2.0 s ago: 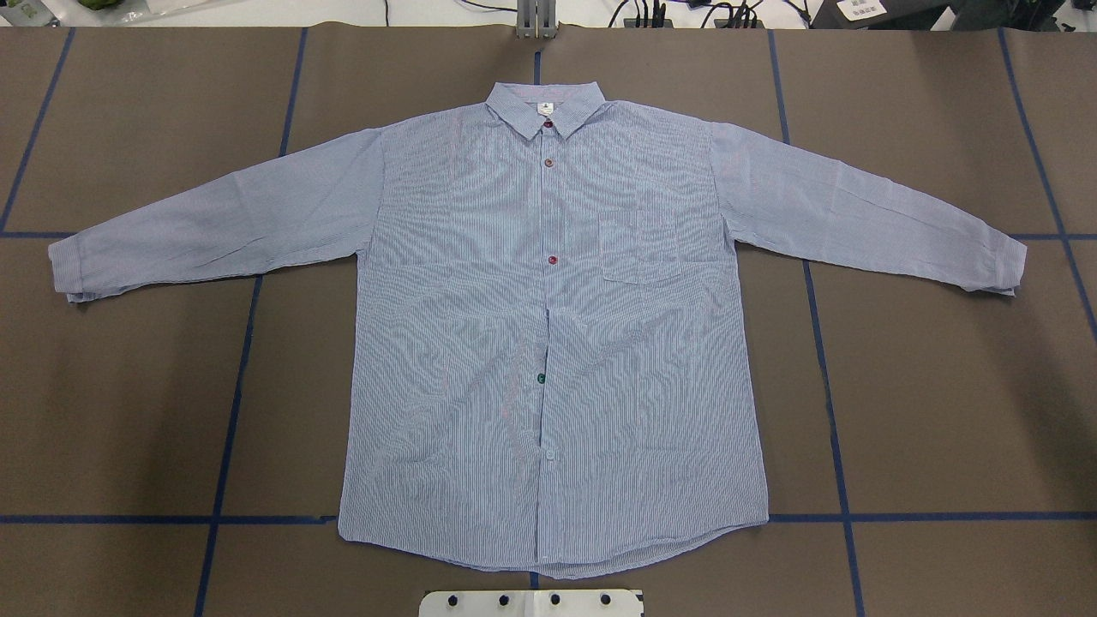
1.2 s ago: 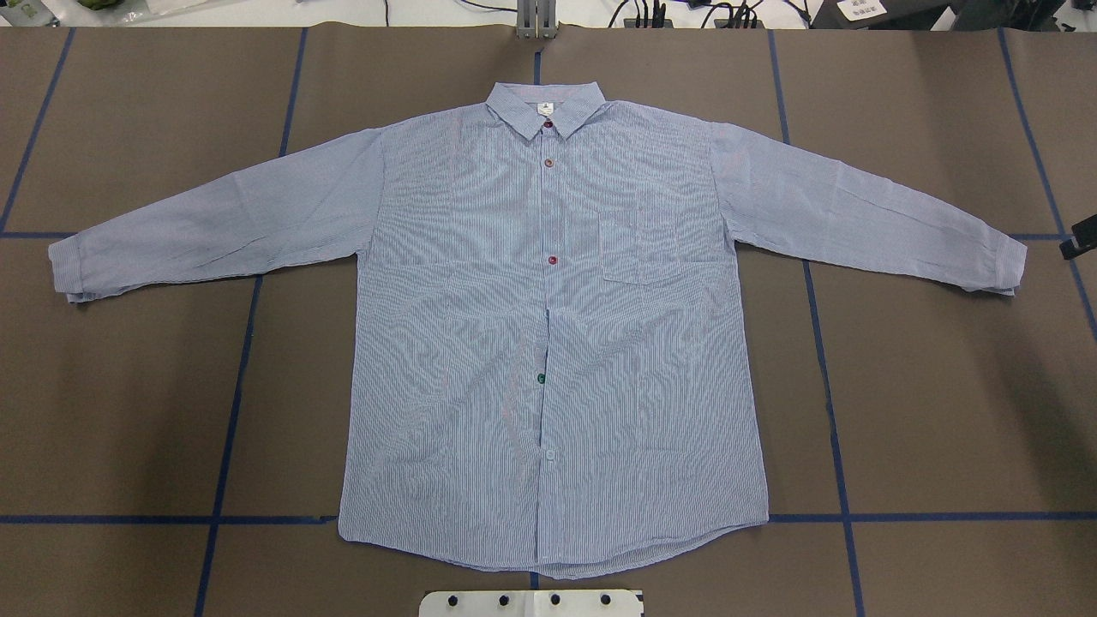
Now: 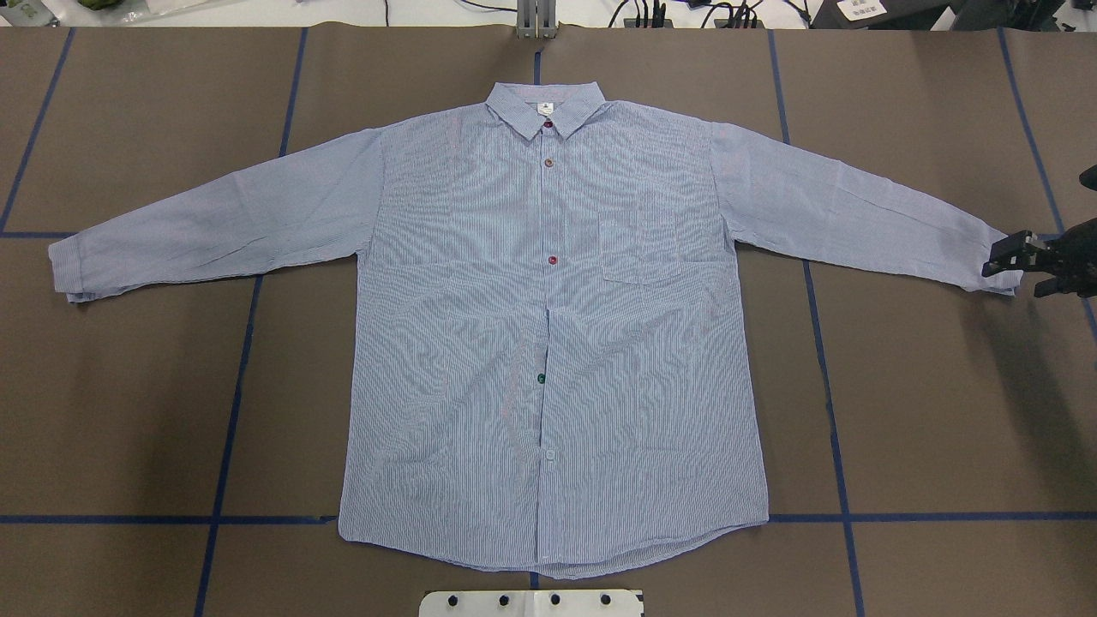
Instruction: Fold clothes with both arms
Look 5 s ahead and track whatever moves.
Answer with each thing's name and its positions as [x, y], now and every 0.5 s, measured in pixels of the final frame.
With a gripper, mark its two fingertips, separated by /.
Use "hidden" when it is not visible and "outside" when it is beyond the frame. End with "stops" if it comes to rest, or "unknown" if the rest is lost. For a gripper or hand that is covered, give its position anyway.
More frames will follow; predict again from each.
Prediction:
light blue striped shirt: [548, 319] [548, 319] [550, 319] [542, 319] [530, 320] [512, 325] stops
robot's left gripper: outside outside outside outside outside outside outside outside outside [7, 250]/[59, 245] [47, 283]/[87, 276]
robot's right gripper: [986, 271]/[1034, 290] [994, 279]/[1020, 290] [998, 274]/[999, 274] [931, 217]/[931, 217] [729, 165]/[730, 165] [527, 151]/[528, 151] [469, 158]/[470, 158] [431, 168]/[461, 185] [409, 153]/[468, 190] [489, 168]/[545, 205] [511, 176]/[565, 212]

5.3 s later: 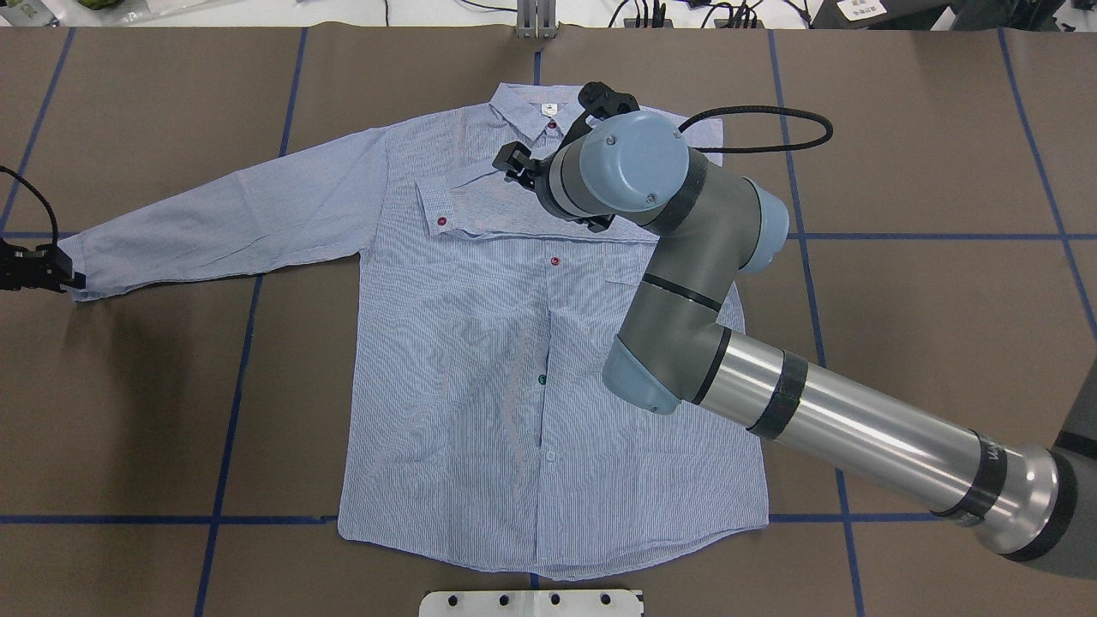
light blue striped shirt: [504, 327] [509, 327] [523, 329] [543, 333] [550, 336] stops
robot's left gripper: [65, 287]/[87, 282] [100, 257]/[101, 257] [230, 167]/[231, 166] [440, 142]/[441, 142] [570, 127]/[570, 126] [620, 161]/[633, 156] [610, 173]/[663, 150] [487, 238]/[535, 217] [406, 285]/[453, 269] [375, 301]/[424, 287] [375, 302]/[425, 288]
robot's right gripper: [512, 177]/[566, 213] [519, 172]/[573, 208] [608, 160]/[663, 193] [718, 160]/[774, 190] [775, 173]/[832, 199] [798, 185]/[856, 209] [779, 197]/[836, 221] [701, 283]/[755, 318] [686, 417]/[745, 453] [703, 467]/[762, 506] [720, 483]/[774, 519]

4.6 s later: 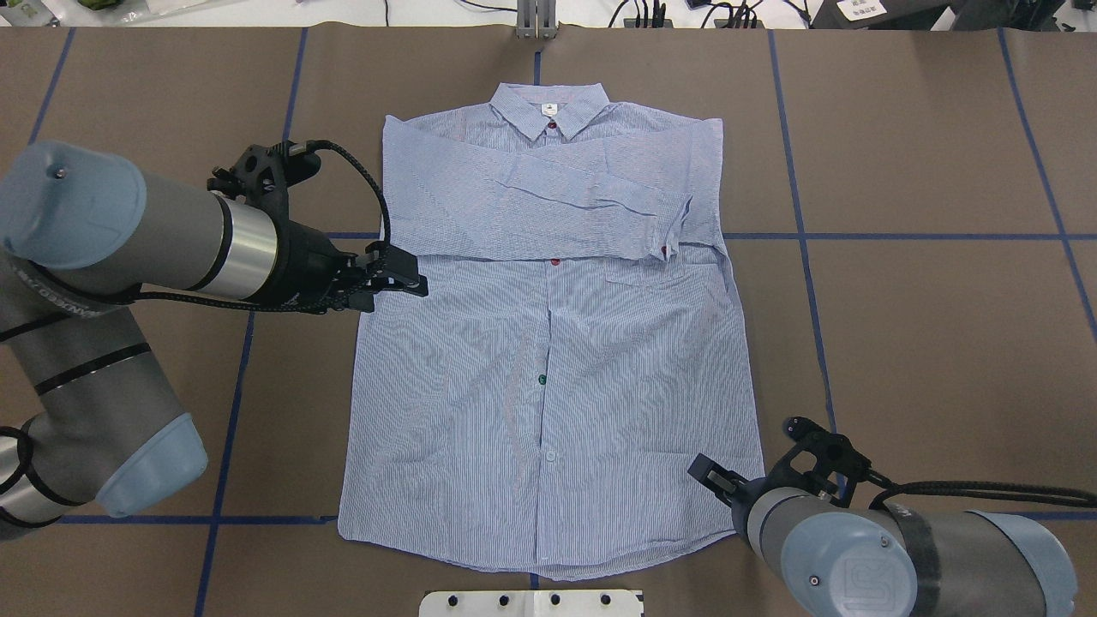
robot's left gripper: [375, 302]/[424, 287] [376, 302]/[426, 287] [377, 301]/[428, 286] [377, 301]/[428, 286] [376, 302]/[427, 287] [363, 314]/[414, 295] [333, 421]/[384, 402] [334, 514]/[385, 496] [322, 525]/[373, 507] [325, 531]/[369, 515] [327, 531]/[364, 517]
robot's right gripper: [708, 472]/[765, 511] [722, 484]/[775, 520] [730, 489]/[774, 520] [737, 497]/[771, 520] [753, 515]/[755, 516] [759, 525]/[760, 526] [762, 521]/[762, 522] stops

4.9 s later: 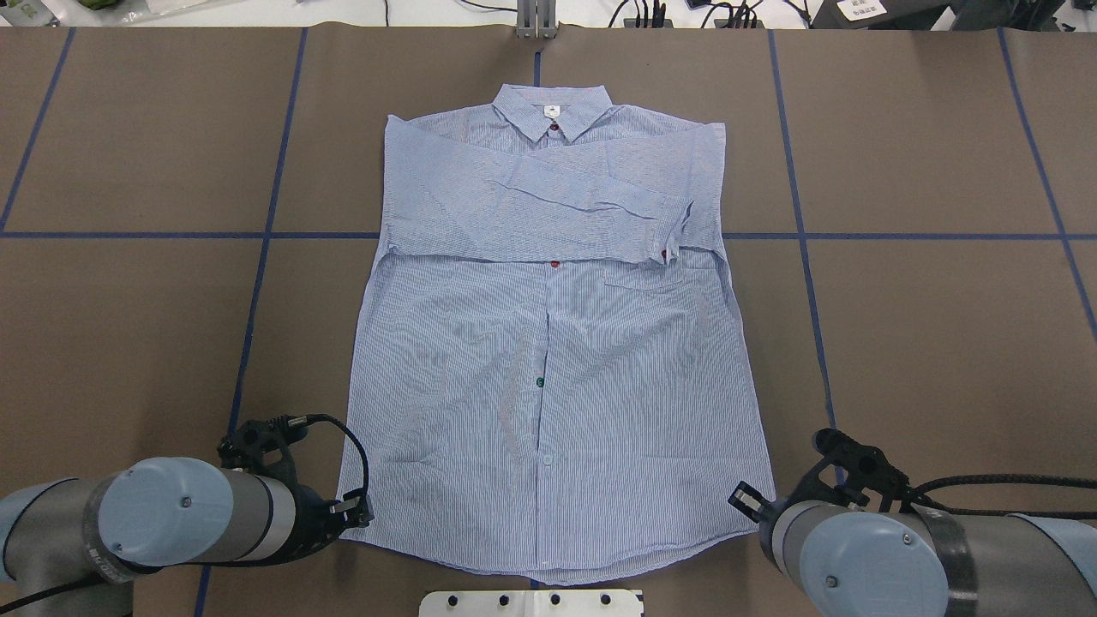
light blue striped shirt: [554, 341] [554, 341] [553, 342] [548, 347] [547, 339] [547, 320] [549, 283] [550, 246] [552, 232] [554, 224] [549, 216]
robot's left gripper: [327, 531]/[365, 517] [336, 528]/[355, 522] [341, 526]/[342, 526] [327, 538]/[328, 537] [318, 500]/[319, 499] [334, 408]/[334, 407] [307, 300]/[308, 300] [311, 269]/[311, 268] [329, 226]/[330, 225] [354, 177]/[355, 177] [360, 138]/[360, 137]
robot's right gripper: [769, 519]/[770, 520] [769, 520]/[770, 521] [769, 518]/[770, 519] [768, 503]/[769, 504] [772, 480]/[773, 481] [785, 414]/[786, 415] [801, 352]/[802, 353] [805, 303]/[805, 304] [784, 238]/[785, 238] [781, 182]/[782, 183] [752, 138]/[752, 138]

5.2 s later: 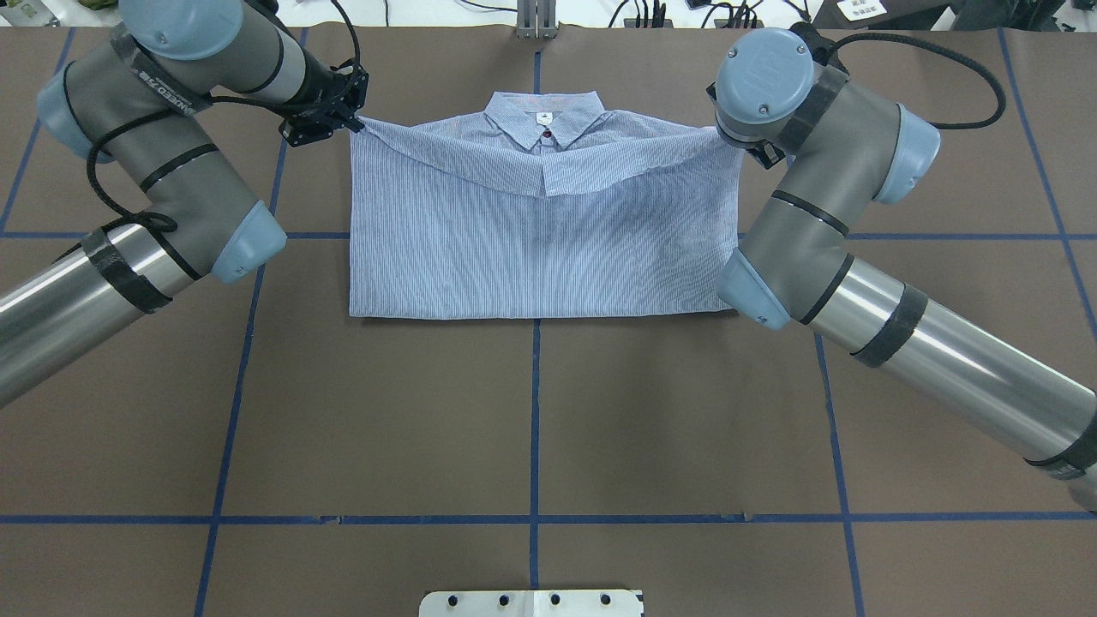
light blue striped shirt: [545, 214] [543, 210] [543, 207] [543, 208] [543, 209] [543, 209] [543, 209] [543, 209] [543, 209] [546, 211] [576, 243]
robot's left gripper: [358, 128]/[358, 127] [365, 117]/[365, 117] [374, 110]/[374, 109] [373, 110]/[374, 109] [358, 105]/[367, 96] [344, 108]/[353, 99] [337, 114]/[346, 104] [334, 113]/[344, 104] stops
robot's right gripper: [741, 135]/[741, 136] [736, 141]/[736, 142] [739, 141]/[740, 142] [724, 131]/[734, 141] [712, 130]/[730, 149] [733, 225]/[753, 248] [732, 267]/[751, 295] [723, 277]/[747, 310] [724, 289]/[735, 304] [728, 294]/[728, 294] [756, 348]/[756, 348]

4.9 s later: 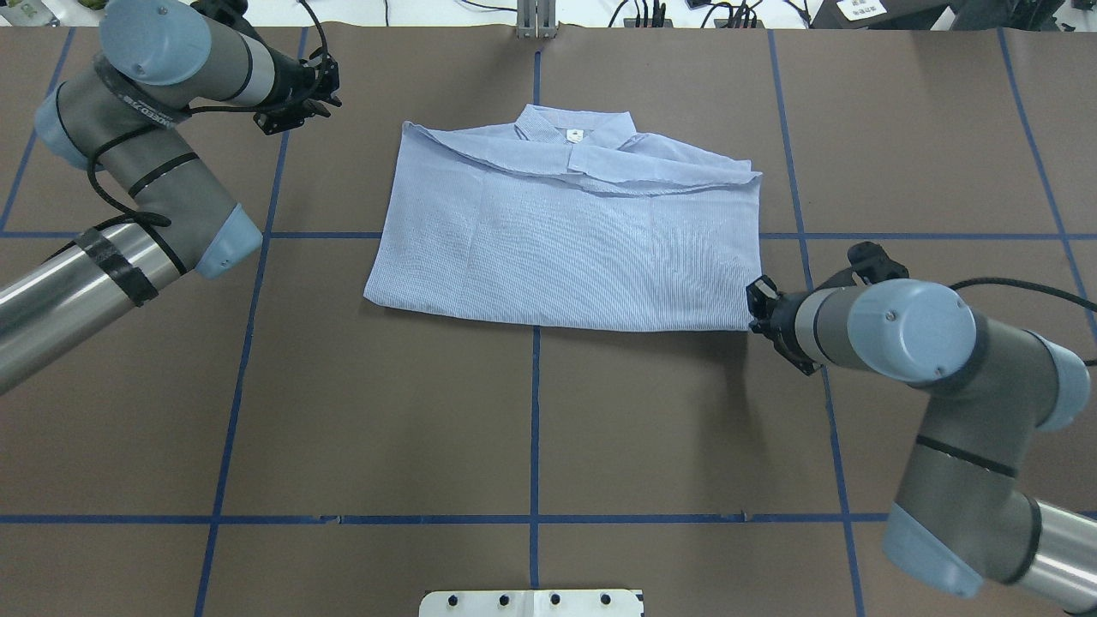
light blue striped shirt: [569, 226] [603, 307] [637, 388] [648, 414] [648, 416] [648, 416] [648, 416] [648, 416] [598, 377] [536, 328] [513, 304]
robot's left gripper: [327, 113]/[337, 104] [338, 140]/[348, 130] [375, 234]/[385, 223] [415, 316]/[428, 298] [421, 378]/[443, 347] [427, 402]/[450, 372] [433, 402]/[453, 376] [436, 374]/[439, 370] [400, 291]/[400, 291] [396, 174]/[396, 174] [400, 128]/[403, 126]
robot's right gripper: [753, 323]/[753, 323] [753, 499]/[753, 499] outside [736, 520]/[794, 579] [689, 347]/[743, 408] [691, 324]/[747, 383] [692, 325]/[748, 382] [695, 325]/[750, 382] [694, 325]/[749, 382] [694, 323]/[748, 380] [658, 315]/[712, 370]

